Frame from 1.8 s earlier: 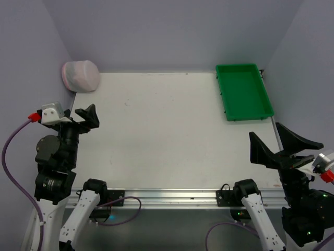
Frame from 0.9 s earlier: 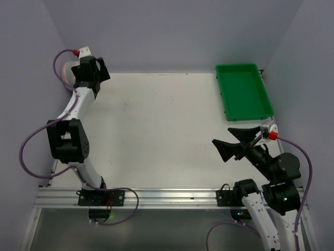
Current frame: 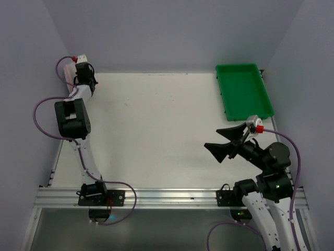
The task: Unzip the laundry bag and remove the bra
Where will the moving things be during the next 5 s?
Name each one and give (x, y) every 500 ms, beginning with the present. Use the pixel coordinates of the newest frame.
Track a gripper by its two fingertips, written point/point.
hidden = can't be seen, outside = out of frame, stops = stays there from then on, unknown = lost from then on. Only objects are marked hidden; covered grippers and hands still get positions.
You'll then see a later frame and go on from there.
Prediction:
white mesh laundry bag with pink trim: (79, 76) (119, 96) (158, 112) (168, 116) (168, 117) (165, 124) (163, 131) (163, 131) (162, 131) (160, 138) (159, 140)
robot's left gripper: (90, 79)/(90, 79) (128, 101)/(128, 101) (169, 131)/(176, 136) (181, 117)/(198, 125) (164, 88)/(175, 95) (153, 110)/(158, 112) (147, 122)/(152, 122) (140, 122)/(152, 121) (148, 116)/(157, 116) (152, 127)/(152, 127) (150, 129)/(150, 129)
robot's right gripper: (206, 144)/(216, 131) (209, 145)/(222, 132) (215, 147)/(230, 136) (222, 144)/(237, 134) (210, 140)/(223, 133) (189, 134)/(201, 134) (169, 125)/(181, 126) (167, 121)/(179, 121) (173, 115)/(187, 114) (168, 141)/(180, 138) (157, 155)/(166, 152)

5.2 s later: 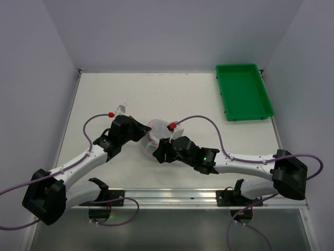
robot's right gripper: (153, 153)/(162, 150) (154, 148)/(159, 148) (155, 146)/(160, 145) (156, 143)/(159, 143) (160, 143)/(160, 143) (165, 145)/(171, 146) (156, 143)/(161, 144) (155, 144)/(159, 144) (156, 144)/(159, 144) (157, 143)/(158, 143) (169, 142)/(169, 142)

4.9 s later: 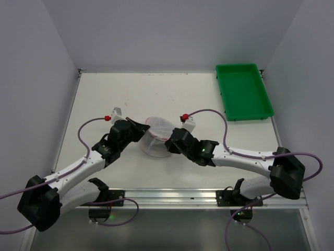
white mesh laundry bag with pink trim: (159, 137) (165, 134) (167, 129) (166, 130) (166, 128) (165, 125) (163, 124) (162, 126) (164, 123) (159, 121) (149, 129)
robot's left gripper: (148, 126)/(148, 126) (154, 119)/(154, 119) (147, 117)/(159, 112) (156, 129)/(161, 127) (158, 124)/(158, 124) (155, 110)/(160, 110) (141, 120)/(154, 115) (153, 124)/(153, 124) (154, 122)/(154, 122) (146, 106)/(160, 101) (130, 121)/(144, 115)
robot's right gripper: (166, 142)/(166, 142) (176, 142)/(176, 142) (159, 137)/(159, 137) (155, 138)/(155, 138) (169, 141)/(169, 141) (176, 141)/(176, 141) (154, 132)/(154, 132) (152, 136)/(152, 136) (180, 135)/(180, 135) (156, 133)/(156, 133) (144, 133)/(144, 133)

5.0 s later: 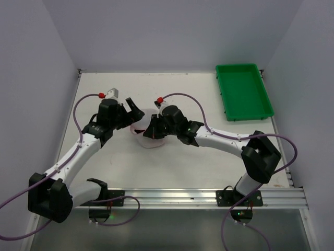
white mesh laundry bag with pink trim: (149, 129) (150, 130) (153, 128) (156, 127) (158, 127) (155, 129) stops
robot's left gripper: (129, 120)/(143, 113) (124, 119)/(138, 112) (138, 140)/(147, 132) (144, 133)/(144, 133) (145, 132)/(145, 132) (139, 135)/(147, 134) (127, 122)/(142, 120) (130, 120)/(144, 119) (131, 123)/(145, 122) (137, 121)/(147, 120) (146, 122)/(153, 122)
robot's right gripper: (144, 134)/(144, 134) (145, 138)/(145, 138) (145, 140)/(145, 140) (154, 143)/(154, 143) (176, 132)/(176, 132) (173, 136)/(179, 133) (179, 132)/(192, 126) (168, 129)/(180, 129) (167, 134)/(179, 135) stops

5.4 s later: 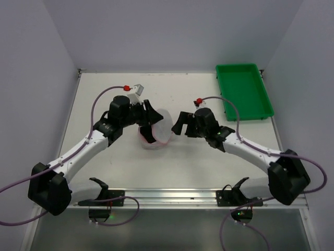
white mesh laundry bag with pink trim: (156, 130) (162, 135) (167, 140) (167, 140) (166, 140) (166, 141) (167, 145) (168, 149) stops
black bra: (152, 133) (153, 133) (154, 134) (154, 134) (153, 134) (152, 135) (156, 131) (177, 101) (216, 78) (237, 80) (236, 83)
robot's left gripper: (157, 117)/(163, 117) (188, 129)/(199, 132) (148, 109)/(164, 110) (136, 131)/(146, 132) (139, 134)/(140, 134) (138, 133)/(138, 133) (137, 133)/(137, 133) (142, 133)/(142, 133) (147, 132)/(147, 132) (150, 134)/(150, 134) (150, 133)/(150, 133)
robot's right gripper: (173, 128)/(188, 130) (214, 116)/(230, 120) (183, 126)/(197, 123) (155, 134)/(167, 130) (145, 134)/(158, 128) (151, 135)/(152, 135) (155, 133)/(155, 133) (173, 108)/(173, 108) (232, 67)/(232, 67) (240, 71)/(242, 73) (230, 74)/(244, 83)

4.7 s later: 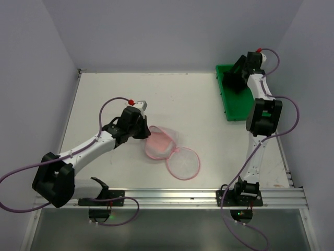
white mesh laundry bag with pink trim: (169, 151) (169, 150) (168, 150) (169, 150) (167, 150) (170, 153) (171, 152) (168, 150) (164, 150) (168, 158) (170, 158)
pink bra: (159, 142) (159, 140) (159, 139) (160, 140) (158, 139) (161, 140) (161, 142) (156, 141) (156, 136) (160, 144) (162, 146)
robot's left gripper: (150, 133)/(150, 133) (151, 130)/(151, 130) (151, 128)/(151, 128) (150, 130)/(150, 130) (145, 131)/(145, 131) (143, 133)/(143, 133) (140, 143)/(140, 143) (146, 146)/(146, 146) (151, 130)/(151, 130) (154, 139)/(154, 139) (155, 139)/(155, 139)
robot's right gripper: (234, 69)/(245, 77) (206, 78)/(221, 82) (156, 137)/(161, 133) (149, 144)/(162, 137) (148, 140)/(154, 137) (156, 143)/(156, 143) (164, 137)/(164, 137) (155, 133)/(155, 133) (152, 127)/(152, 127) (158, 141)/(158, 141) (152, 143)/(162, 138)

